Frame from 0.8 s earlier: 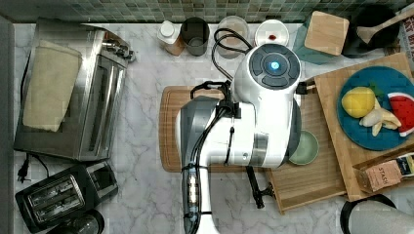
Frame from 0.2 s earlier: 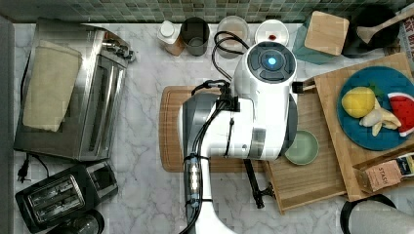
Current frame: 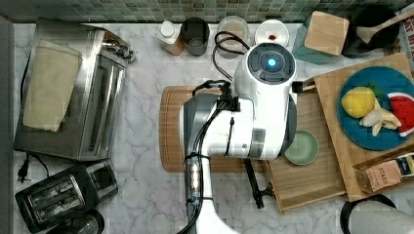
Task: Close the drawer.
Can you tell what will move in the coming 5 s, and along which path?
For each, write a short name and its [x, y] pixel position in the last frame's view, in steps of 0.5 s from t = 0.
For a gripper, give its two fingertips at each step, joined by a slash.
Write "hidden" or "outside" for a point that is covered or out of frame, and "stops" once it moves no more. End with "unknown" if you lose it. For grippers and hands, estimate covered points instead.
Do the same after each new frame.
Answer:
wooden drawer with black handle: [301, 147] [301, 147] [301, 147] [301, 147] [301, 147] [301, 147] [301, 147] [306, 145] [310, 144] [321, 141] [342, 134]
small green bowl: [301, 147] [301, 147] [301, 147] [301, 147] [301, 147] [301, 147] [301, 147] [305, 146] [309, 145] [320, 142] hidden
gripper: [242, 112]/[237, 107] [235, 119]/[229, 116] [212, 132]/[206, 132] [197, 143]/[191, 144] [212, 155]/[207, 156] [221, 159]/[215, 160] [227, 166]/[222, 167] [246, 169]/[241, 170] [250, 165]/[246, 167] [257, 157]/[253, 160] [277, 147]/[273, 149]

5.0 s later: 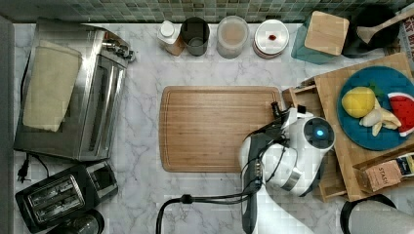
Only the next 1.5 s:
wooden drawer with black handle: [342, 134] [357, 130] [365, 127] [365, 127]
gripper: [277, 147]/[273, 149] [299, 139]/[295, 141] [302, 138]/[298, 140] [303, 137]/[298, 139]

